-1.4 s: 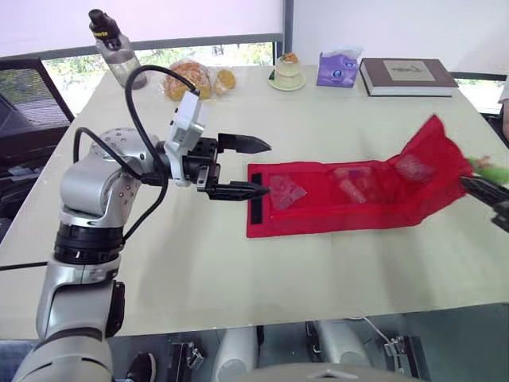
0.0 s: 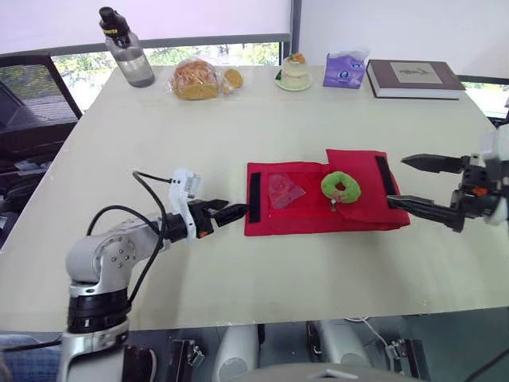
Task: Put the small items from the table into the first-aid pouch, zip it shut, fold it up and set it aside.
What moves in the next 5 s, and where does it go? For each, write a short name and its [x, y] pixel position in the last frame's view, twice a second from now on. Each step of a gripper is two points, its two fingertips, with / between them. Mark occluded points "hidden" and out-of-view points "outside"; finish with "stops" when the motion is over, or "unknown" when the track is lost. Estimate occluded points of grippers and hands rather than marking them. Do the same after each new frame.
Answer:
red first-aid pouch: [326, 195] [333, 197] [328, 198] [279, 195] [298, 191] [317, 188] [329, 189] [332, 193] [333, 195] stops
green plush donut keychain: [340, 188] [348, 190] [344, 191] [296, 193] hidden hidden hidden hidden hidden hidden hidden
left gripper: [230, 202]/[250, 208] [269, 199]/[275, 203] [262, 211]/[266, 214] [215, 199]/[218, 202] [264, 185]/[268, 189] [314, 171]/[317, 176] [324, 171]/[328, 175] [342, 185]/[346, 188] [360, 190]/[363, 193] [370, 187]/[373, 192] [372, 195]/[376, 200]
right gripper: [401, 161]/[386, 197] [392, 146]/[379, 189] [387, 149]/[375, 193] [352, 171]/[344, 196] [338, 180]/[333, 196] [324, 189]/[322, 197] [328, 164]/[327, 168] [407, 186]/[398, 199] [431, 189]/[413, 217] [435, 191]/[415, 219] [434, 194]/[415, 221]

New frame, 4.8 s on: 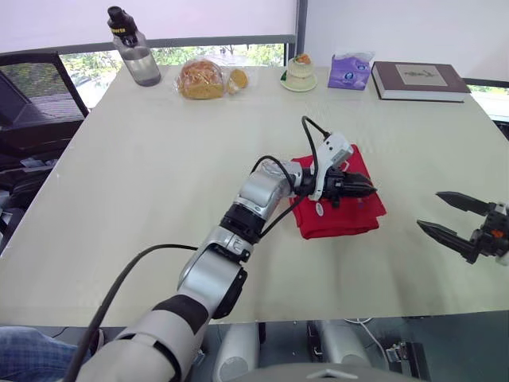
red first-aid pouch: [336, 193] [336, 196] [336, 194] [329, 189] [323, 185] [309, 187] [310, 188] [311, 187] [308, 182] [397, 142] [427, 149]
left gripper: [373, 185]/[377, 190] [371, 211]/[375, 216] [377, 213]/[381, 218] [355, 185]/[359, 189] [332, 157]/[336, 161] [302, 139]/[306, 142] [259, 140]/[263, 151] [231, 161]/[233, 200] [227, 151]/[235, 193] [242, 138]/[254, 177] [241, 129]/[258, 165]
right gripper: [435, 193]/[416, 221] [433, 194]/[414, 221] [433, 196]/[414, 223] [433, 194]/[414, 221] [433, 191]/[413, 218] [419, 182]/[399, 203] [378, 181]/[362, 197] [354, 189]/[336, 197] [327, 195]/[323, 198] [401, 147]/[397, 150] [453, 151]/[419, 155]

